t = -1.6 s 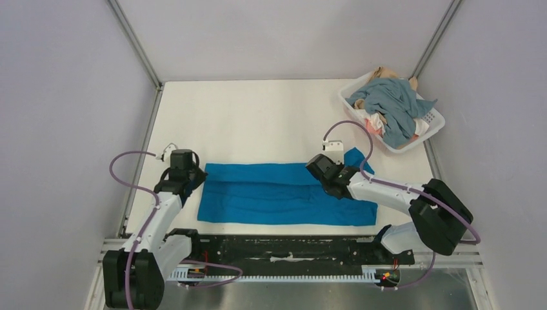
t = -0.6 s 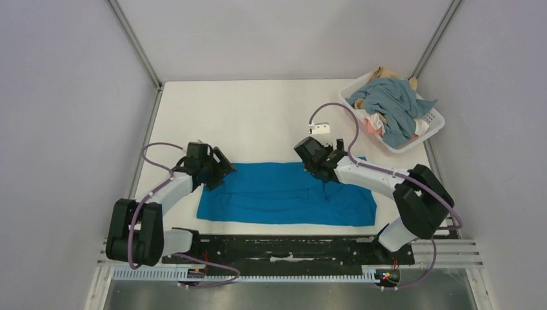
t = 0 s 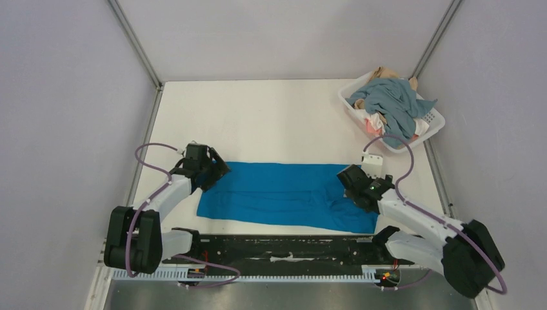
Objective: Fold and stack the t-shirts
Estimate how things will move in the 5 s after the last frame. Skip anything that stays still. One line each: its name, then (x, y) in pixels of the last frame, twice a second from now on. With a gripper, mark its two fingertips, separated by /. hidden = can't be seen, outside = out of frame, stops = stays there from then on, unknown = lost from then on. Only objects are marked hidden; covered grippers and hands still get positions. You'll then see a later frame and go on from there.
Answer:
bright blue t-shirt: (287, 195) (287, 194) (287, 192) (280, 176) (283, 169) (291, 168) (293, 170) (291, 166) (286, 157) (285, 150) (285, 150)
robot's left gripper: (215, 182)/(229, 169) (214, 183)/(228, 169) (227, 183)/(242, 172) (232, 188)/(246, 177) (258, 210)/(271, 201) (289, 218)/(305, 213) (259, 214)/(278, 210) (240, 216)/(260, 214) (235, 211)/(253, 207) (235, 204)/(252, 198) (244, 202)/(248, 200)
robot's right gripper: (354, 190)/(380, 195) (342, 184)/(366, 189) (325, 177)/(349, 179) (282, 128)/(302, 128) (272, 109)/(289, 109) (273, 106)/(290, 106) (307, 118)/(330, 117) (295, 178)/(318, 172) (282, 159)/(305, 156) (290, 167)/(313, 161) (289, 219)/(307, 206)

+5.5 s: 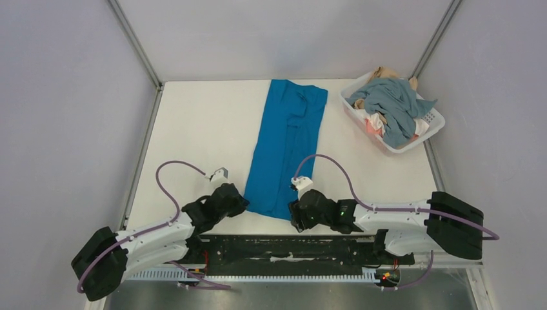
bright blue t-shirt: (285, 150) (290, 160) (292, 158) (293, 147) (294, 140) (293, 137) stops
robot's left gripper: (248, 202)/(248, 202) (252, 213)/(252, 213) (259, 216)/(259, 216) (269, 171)/(269, 171) (273, 143)/(273, 143) (271, 140)/(271, 140) (269, 136)/(271, 135) (255, 136)/(272, 129) (244, 160)/(261, 154) (252, 165)/(265, 160) (258, 166)/(263, 163)
robot's right gripper: (292, 222)/(303, 215) (304, 231)/(305, 230) (310, 229)/(311, 228) (316, 182)/(317, 181) (320, 157)/(321, 157) (318, 150)/(320, 150) (320, 143)/(324, 143) (303, 141)/(324, 137) (279, 145)/(297, 138) (287, 136)/(308, 129) (311, 166)/(332, 164)

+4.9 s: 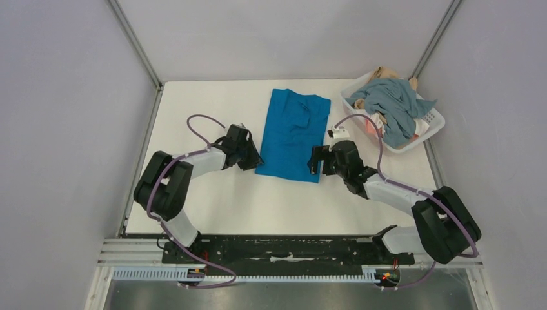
bright blue t-shirt: (293, 135) (293, 135) (295, 135) (295, 137) (289, 161) (279, 179) (278, 162) (278, 157) (275, 151) stops
robot's left gripper: (258, 165)/(264, 163) (255, 171)/(261, 168) (265, 171)/(265, 171) (264, 174)/(264, 174) (262, 204)/(262, 204) (254, 221)/(254, 221) (250, 176)/(250, 176) (247, 147)/(247, 147) (247, 134)/(247, 134) (243, 128)/(258, 119) (258, 135)/(272, 126)
robot's right gripper: (309, 163)/(330, 160) (311, 170)/(332, 169) (312, 180)/(333, 179) (315, 183)/(320, 183) (313, 210)/(313, 210) (313, 228)/(314, 228) (310, 175)/(310, 175) (312, 146)/(313, 145) (309, 132)/(309, 132) (294, 117)/(314, 114) (285, 140)/(301, 134)

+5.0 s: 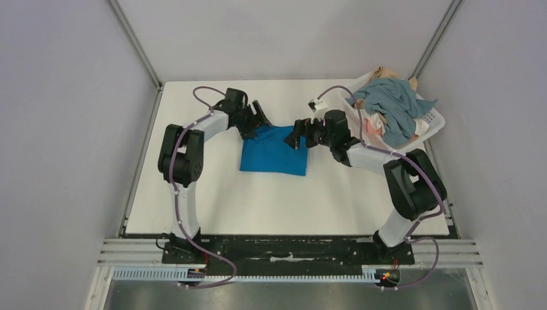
bright blue t-shirt: (275, 149) (275, 149) (274, 148) (271, 143) (271, 144) (271, 148) (272, 150) (272, 149) (257, 138) (217, 122) (200, 115)
robot's left gripper: (258, 135)/(272, 126) (249, 123)/(264, 114) (233, 143)/(248, 133) (239, 159)/(254, 149) (254, 143)/(266, 133) (252, 170)/(266, 161) (237, 149)/(254, 142) (247, 145)/(249, 145) (238, 127)/(238, 127) (197, 115)/(197, 115) (176, 110)/(176, 110)
robot's right gripper: (285, 140)/(301, 134) (273, 142)/(288, 133) (249, 147)/(262, 139) (243, 123)/(256, 118) (248, 117)/(261, 115) (249, 119)/(262, 117) (291, 143)/(309, 135) (313, 161)/(333, 154) (316, 162)/(338, 155) (324, 156)/(347, 151) (326, 157)/(350, 153)

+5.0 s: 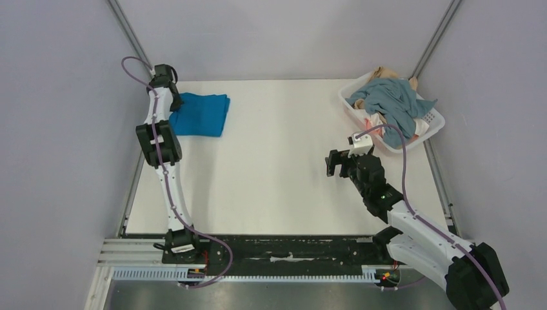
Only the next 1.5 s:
robot's left gripper: (176, 110)/(176, 110) (168, 108)/(183, 101) (206, 148)/(224, 139) (216, 168)/(235, 163)
robot's right gripper: (326, 157)/(351, 153) (333, 156)/(358, 154) (337, 166)/(361, 166) (341, 173)/(364, 176)

